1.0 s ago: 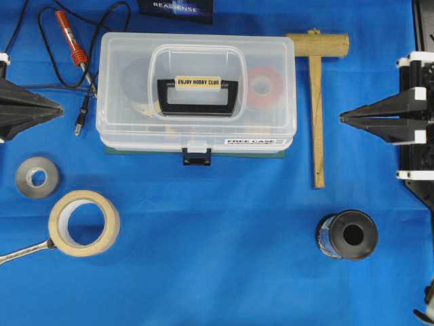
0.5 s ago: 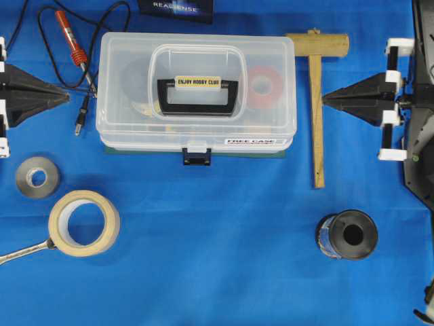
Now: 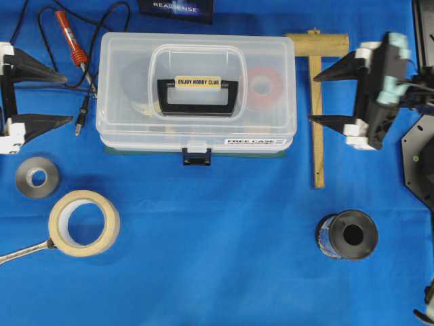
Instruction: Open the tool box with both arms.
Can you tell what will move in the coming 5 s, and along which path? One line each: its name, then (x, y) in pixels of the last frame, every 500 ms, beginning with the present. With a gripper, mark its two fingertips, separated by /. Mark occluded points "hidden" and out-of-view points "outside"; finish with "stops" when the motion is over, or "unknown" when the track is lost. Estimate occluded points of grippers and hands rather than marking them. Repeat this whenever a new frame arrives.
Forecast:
clear plastic tool box: (196, 93) (196, 93) (196, 93) (196, 90) (196, 84) (196, 79) stops
robot's left gripper: (64, 77)/(72, 123) (82, 72)/(93, 116) (94, 71)/(105, 114) (88, 60)/(100, 105) (77, 30)/(94, 75) outside/(92, 43) outside/(96, 7) outside outside outside outside
robot's right gripper: (310, 120)/(320, 75) (301, 121)/(311, 78) (294, 118)/(304, 75) (295, 112)/(306, 67) (301, 84)/(317, 39) (304, 56)/(325, 13) (302, 22)/outside outside outside outside (310, 14)/outside

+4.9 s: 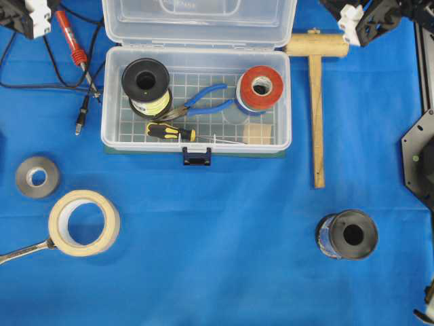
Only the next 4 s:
robot's left gripper: outside (69, 14)/(91, 58) (75, 53)/(86, 102) (55, 74)/(60, 125) (54, 92)/(55, 143) stops
robot's right gripper: outside (288, 83)/(304, 40) (285, 116)/(294, 70) (326, 119)/(335, 71) (336, 124)/(344, 76) (335, 126)/(344, 78) (336, 128)/(345, 80) (338, 130)/(346, 83) (339, 132)/(346, 84)

